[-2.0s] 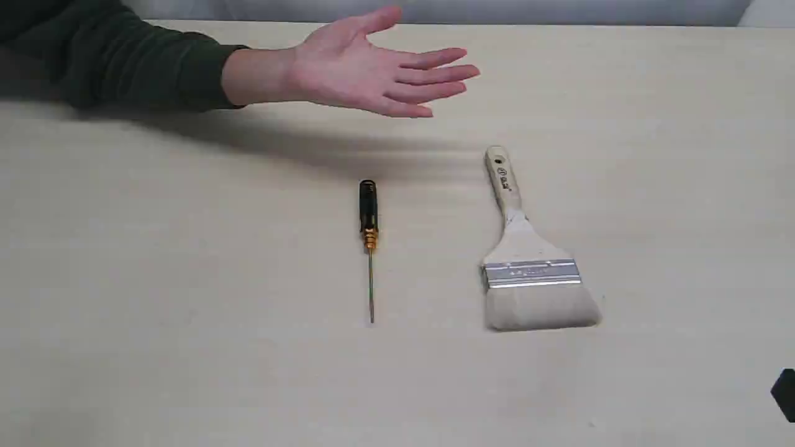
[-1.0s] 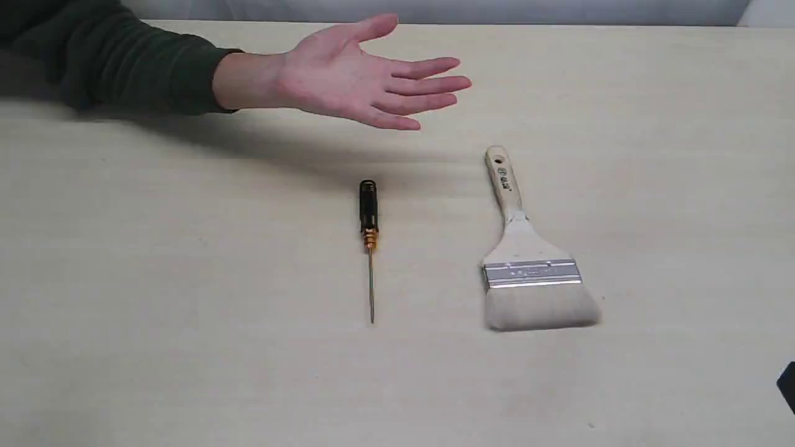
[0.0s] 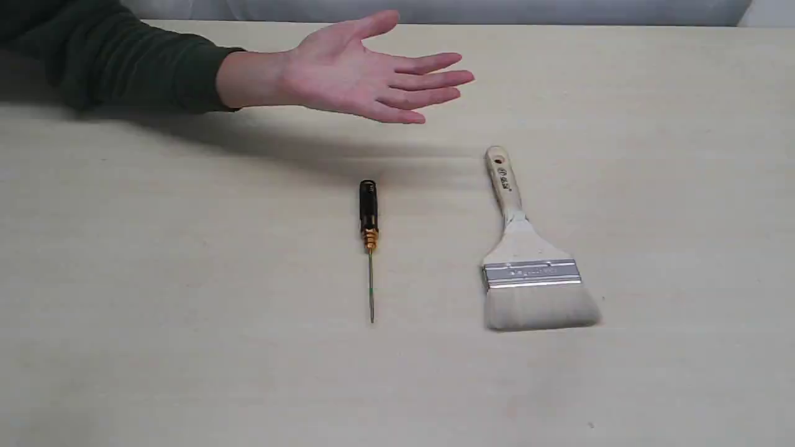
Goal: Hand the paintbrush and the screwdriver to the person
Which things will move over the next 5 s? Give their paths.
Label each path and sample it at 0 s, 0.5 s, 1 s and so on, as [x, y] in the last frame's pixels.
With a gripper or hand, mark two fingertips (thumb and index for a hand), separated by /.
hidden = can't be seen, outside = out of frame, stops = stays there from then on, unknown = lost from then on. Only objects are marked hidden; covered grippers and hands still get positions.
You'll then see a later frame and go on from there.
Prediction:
person's hand: [397, 15]/[461, 56] [402, 14]/[467, 53] [402, 14]/[467, 53] [402, 13]/[466, 52] [402, 5]/[467, 35] [400, 0]/[468, 19] [396, 0]/[469, 12] [399, 0]/[471, 15] [400, 0]/[471, 18] [401, 0]/[471, 23] [401, 0]/[471, 25]
robot's right gripper: outside outside outside outside outside [518, 90]/[522, 90] [506, 156]/[544, 158] [510, 199]/[548, 200] [494, 206]/[545, 205] [494, 214]/[540, 214] [501, 226]/[539, 225]

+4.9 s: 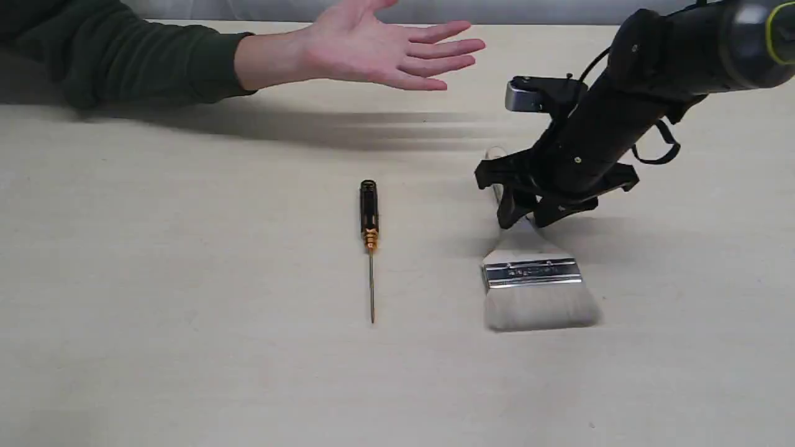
wide paintbrush with wooden handle: [530, 250] [527, 250] [537, 252] [539, 253] [588, 267] [578, 194] [514, 96] [462, 49] [432, 38] [429, 45] [421, 46]
robot's right gripper: [502, 224]/[539, 224] [483, 221]/[520, 217] [501, 230]/[533, 224] [507, 230]/[535, 224] [545, 237]/[574, 229] [549, 161]/[580, 156] [490, 60]/[522, 54] outside [402, 9]/[430, 6] [379, 3]/outside outside

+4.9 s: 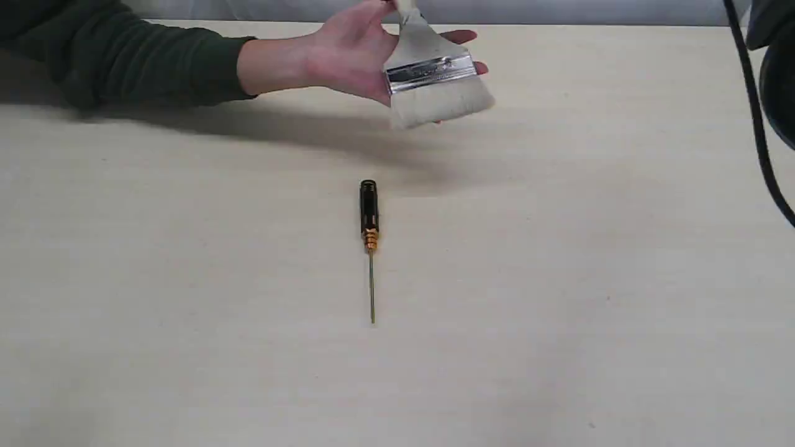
wide paintbrush with wooden handle: [426, 45] [399, 51] [206, 129] hidden hidden hidden hidden hidden hidden hidden hidden
black and gold screwdriver: [370, 242] [370, 242] [370, 242] [370, 242] [370, 242] [371, 242] [373, 242] [374, 242] [386, 244] [406, 248] [399, 228]
person's hand: [396, 3]/[476, 35] [404, 1]/[429, 31] [245, 51]/[213, 98] outside outside outside outside [417, 4]/[480, 46] [421, 10]/[482, 51] stops
robot's right gripper: outside outside [412, 18]/[462, 6] [402, 129]/[450, 122] [354, 195]/[399, 184] [357, 212]/[401, 202] [355, 206]/[398, 197] [352, 217]/[395, 209] [361, 226]/[391, 220] [391, 240]/[407, 235] [364, 224]/[379, 219]

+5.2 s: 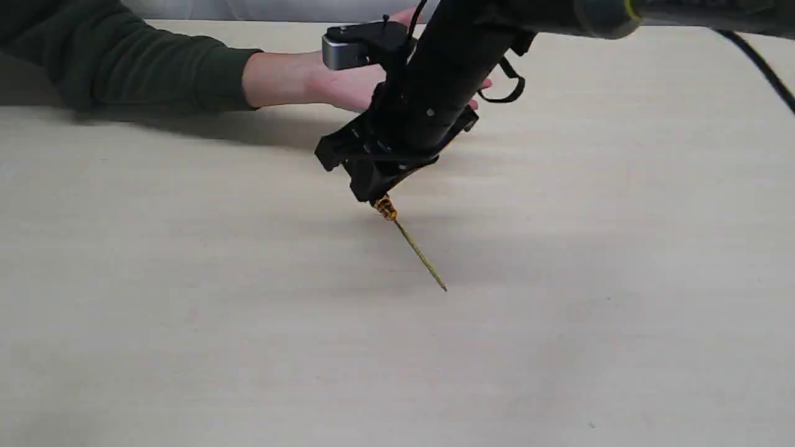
black and gold screwdriver: [389, 212] [399, 101] [404, 70] [418, 54] [431, 57] [431, 61] [382, 39] hidden hidden hidden hidden
person's hand: [420, 12]/[482, 55] [416, 15]/[481, 56] [414, 16]/[481, 54] [413, 17]/[481, 53] [411, 18]/[480, 49] [411, 20]/[475, 46] [395, 4]/[377, 16] outside outside outside outside
robot's right gripper: [356, 188]/[372, 183] [367, 76]/[385, 70] [372, 35]/[391, 29] [390, 34]/[408, 28] [391, 28]/[435, 15] outside outside outside [607, 124]/[644, 115] [738, 160]/[772, 147] outside

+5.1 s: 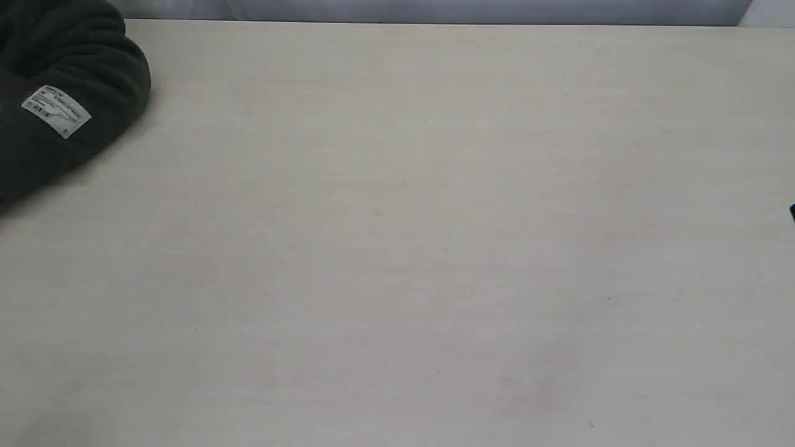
robot's right gripper: outside [738, 263]/[770, 245] [716, 288]/[745, 273] [715, 289]/[744, 274] [718, 288]/[747, 273] outside outside outside stops

